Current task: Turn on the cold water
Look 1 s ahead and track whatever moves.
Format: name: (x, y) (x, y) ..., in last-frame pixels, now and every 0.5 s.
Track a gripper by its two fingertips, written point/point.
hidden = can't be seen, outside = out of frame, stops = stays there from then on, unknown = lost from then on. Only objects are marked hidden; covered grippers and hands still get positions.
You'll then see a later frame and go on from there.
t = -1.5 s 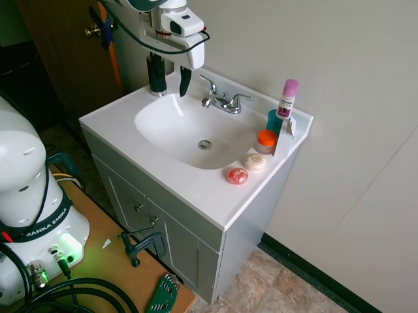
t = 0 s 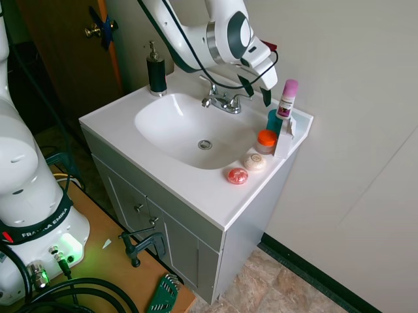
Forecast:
robot gripper: (251, 96)/(267, 107) (247, 98)/(261, 111) (229, 106)/(243, 119)

